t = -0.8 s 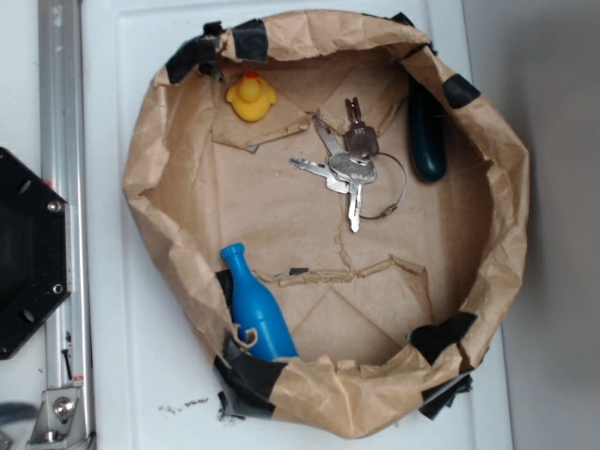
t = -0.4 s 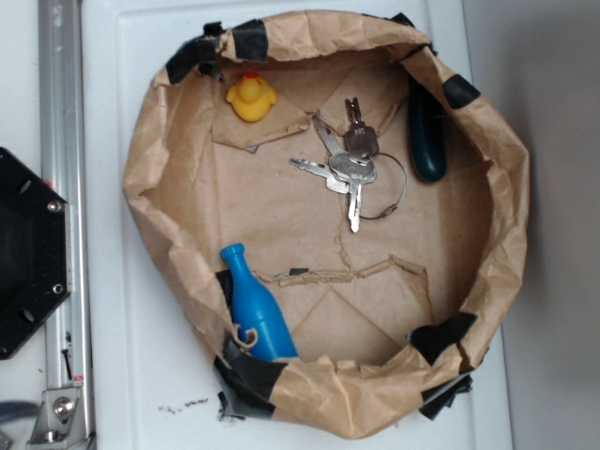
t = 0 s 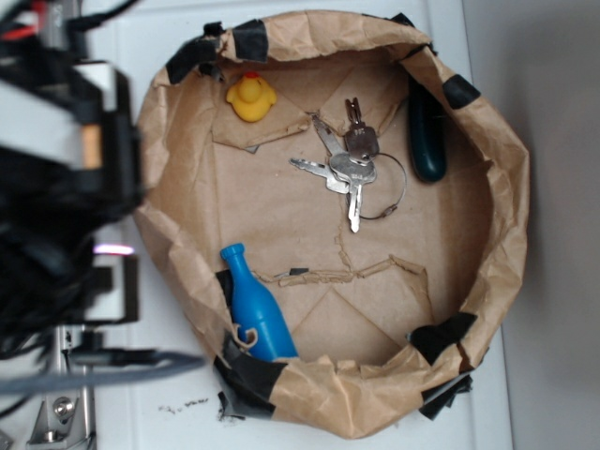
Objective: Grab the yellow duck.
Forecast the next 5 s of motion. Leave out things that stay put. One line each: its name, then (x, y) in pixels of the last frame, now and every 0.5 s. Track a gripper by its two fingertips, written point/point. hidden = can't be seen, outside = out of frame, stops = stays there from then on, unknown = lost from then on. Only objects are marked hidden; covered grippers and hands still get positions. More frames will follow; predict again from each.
black robot gripper: (120, 281)/(103, 96) (268, 253)/(267, 112) (279, 251)/(292, 131) (244, 223)/(267, 105) (233, 211)/(258, 96) (234, 205)/(260, 91) (244, 188)/(270, 76) (251, 160)/(276, 58) (242, 150)/(267, 51) (242, 144)/(265, 48) (253, 137)/(271, 46)

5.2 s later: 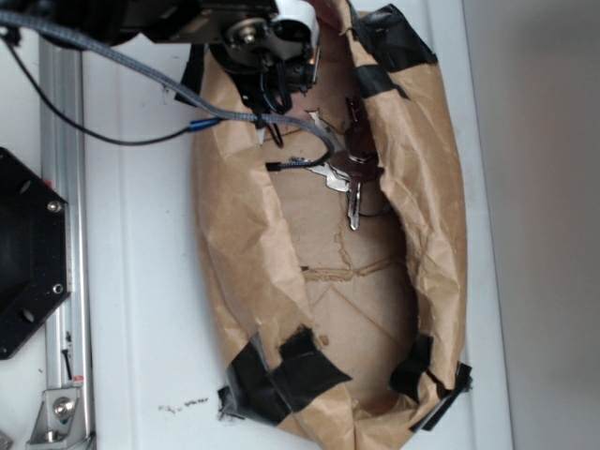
black robot gripper: (257, 134)/(274, 45) (255, 132)/(271, 52) (247, 143)/(262, 66) (297, 186)/(308, 95) (300, 204)/(309, 101) (271, 200)/(290, 93) (249, 188)/(272, 82) (247, 161)/(270, 66) (247, 145)/(269, 56) (252, 137)/(273, 62) (257, 122)/(271, 79)

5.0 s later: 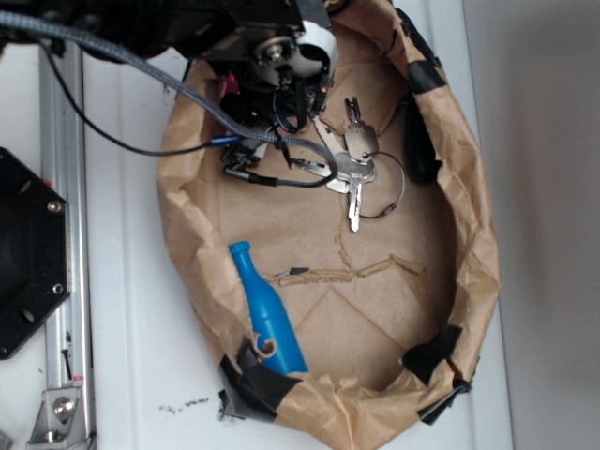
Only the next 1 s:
black robot gripper: (257, 122)/(271, 79) (281, 139)/(294, 95) (369, 157)/(379, 109)

